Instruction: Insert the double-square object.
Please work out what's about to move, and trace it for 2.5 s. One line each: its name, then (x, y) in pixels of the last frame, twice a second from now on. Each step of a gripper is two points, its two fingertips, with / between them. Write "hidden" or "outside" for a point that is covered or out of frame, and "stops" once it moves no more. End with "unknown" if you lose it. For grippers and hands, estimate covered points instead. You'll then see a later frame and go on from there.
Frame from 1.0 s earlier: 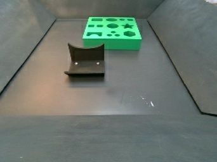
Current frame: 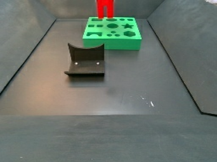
red double-square peg: (105, 4) (101, 10) (103, 13) (99, 13) (94, 16) (94, 22)
robot gripper: (96, 2)/(114, 2) (93, 8)/(110, 7) (94, 10)/(111, 10) (90, 11)/(107, 11) (85, 14)/(103, 13) (85, 21)/(102, 21)

